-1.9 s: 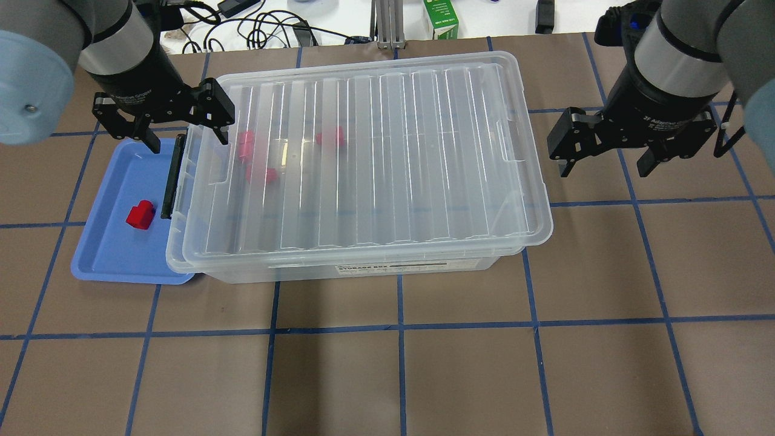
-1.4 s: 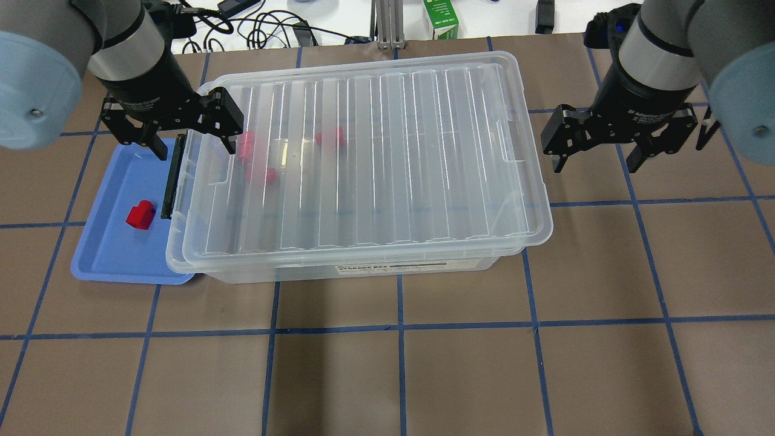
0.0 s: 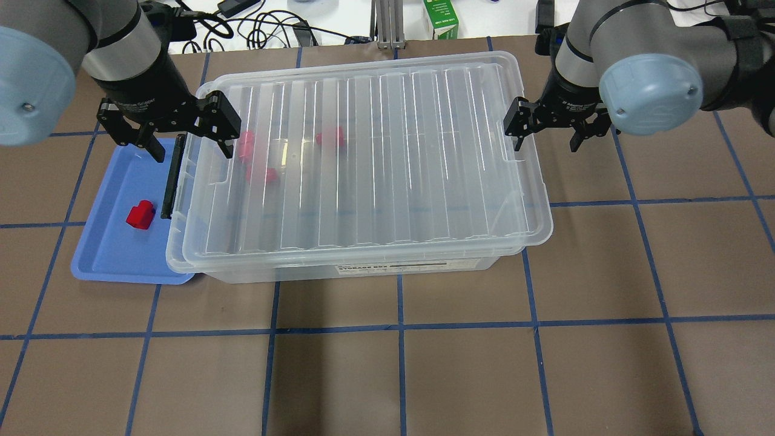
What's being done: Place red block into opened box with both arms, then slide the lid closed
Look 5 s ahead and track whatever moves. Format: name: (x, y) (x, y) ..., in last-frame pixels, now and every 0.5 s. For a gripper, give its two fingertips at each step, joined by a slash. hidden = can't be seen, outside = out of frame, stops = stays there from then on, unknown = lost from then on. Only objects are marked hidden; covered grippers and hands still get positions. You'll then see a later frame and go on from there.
clear plastic lid: (361, 157) (361, 157) (361, 157) (367, 157) (383, 157) (403, 155) (421, 155) (450, 155) (467, 156) stops
robot's right gripper: (519, 146)/(570, 147) (518, 145)/(568, 146) (519, 143)/(569, 144) (524, 144)/(575, 144) (544, 142)/(595, 143) (561, 141)/(613, 141) (577, 140)/(630, 139) (608, 140)/(661, 136) (627, 141)/(681, 136) (634, 142)/(688, 136) (633, 140)/(688, 133)

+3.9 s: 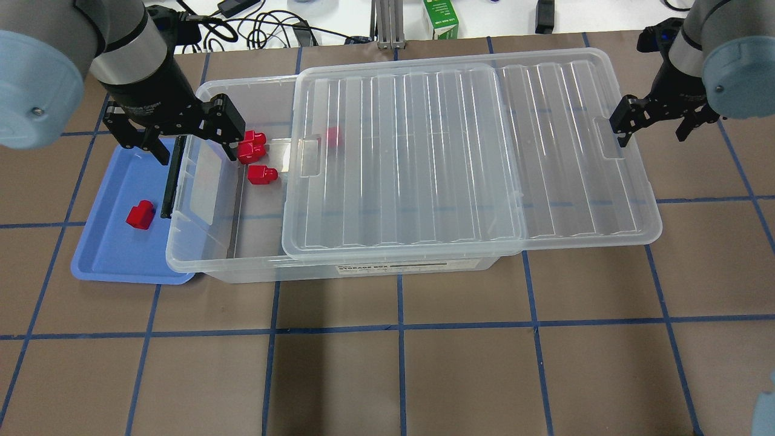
robot's left gripper: (174, 159)/(235, 154) (174, 159)/(235, 155) (174, 158)/(235, 153) (173, 156)/(235, 152) (171, 155)/(233, 151) (158, 154)/(219, 149) (92, 160)/(148, 158) (69, 177)/(114, 181) (92, 205)/(129, 210) (118, 218)/(153, 222) (134, 221)/(153, 223)
robot's right gripper: (623, 141)/(677, 136) (633, 142)/(687, 136) (634, 142)/(688, 135) (632, 132)/(689, 128) (645, 131)/(708, 128) (617, 138)/(683, 138) (594, 140)/(660, 139) (593, 144)/(660, 143) (598, 143)/(666, 142) (596, 141)/(666, 140) (575, 147)/(645, 143)

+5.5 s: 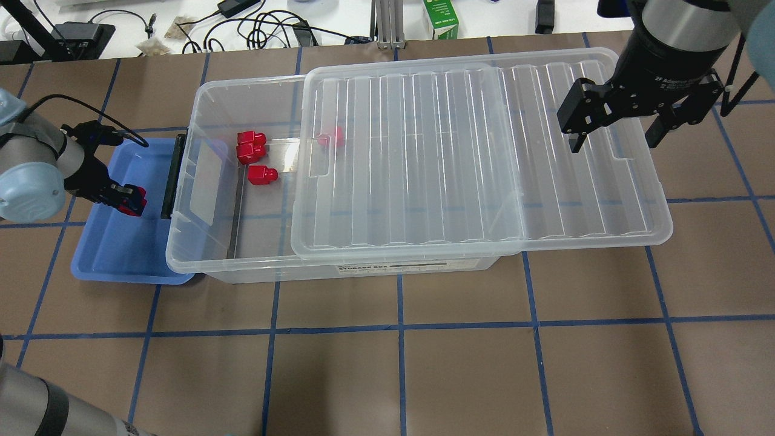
red block: (132, 201) (169, 196) (206, 191) (242, 187) (252, 203) (257, 213) (262, 233) stops
robot's left gripper: (128, 204)/(142, 206) (139, 162)/(155, 163) (212, 161)/(229, 161) (240, 191)/(256, 190) (251, 210)/(267, 209) (256, 220)/(271, 219) (255, 226)/(273, 225) (238, 212)/(280, 210) (210, 186)/(260, 183) (184, 154)/(244, 151) (170, 145)/(234, 143)
robot's right gripper: (576, 146)/(646, 142) (578, 146)/(649, 142) (579, 147)/(650, 142) (579, 147)/(650, 142) (580, 147)/(650, 142) (579, 147)/(650, 142) (580, 147)/(650, 142) (580, 147)/(650, 142) (579, 147)/(650, 142) (586, 143)/(656, 139) (653, 138)/(725, 140)

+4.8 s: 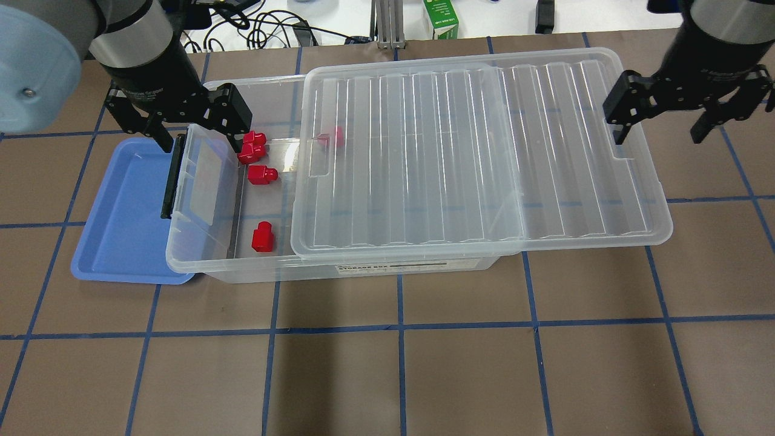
clear plastic lid: (475, 156) (475, 156) (475, 156) (475, 156) (475, 156) (471, 156) (452, 155) (430, 155) (419, 155) (388, 157) (373, 157)
robot's right gripper: (623, 138)/(695, 138) (682, 134)/(751, 136) (684, 139)/(746, 141) (671, 152)/(729, 154) (663, 158)/(720, 160) (651, 161)/(706, 160) (630, 159)/(684, 156) (609, 158)/(661, 154) (592, 158)/(644, 155) (568, 161)/(621, 157) (546, 164)/(598, 160)

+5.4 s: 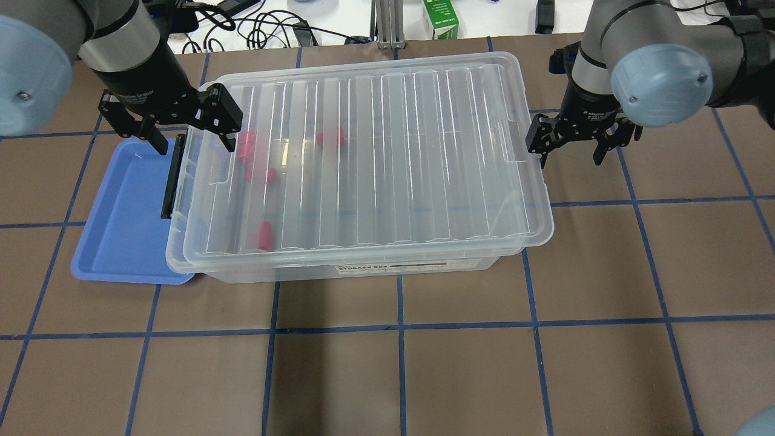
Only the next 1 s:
robot's right gripper: (543, 160)/(595, 158) (555, 135)/(612, 131) (567, 128)/(635, 127)

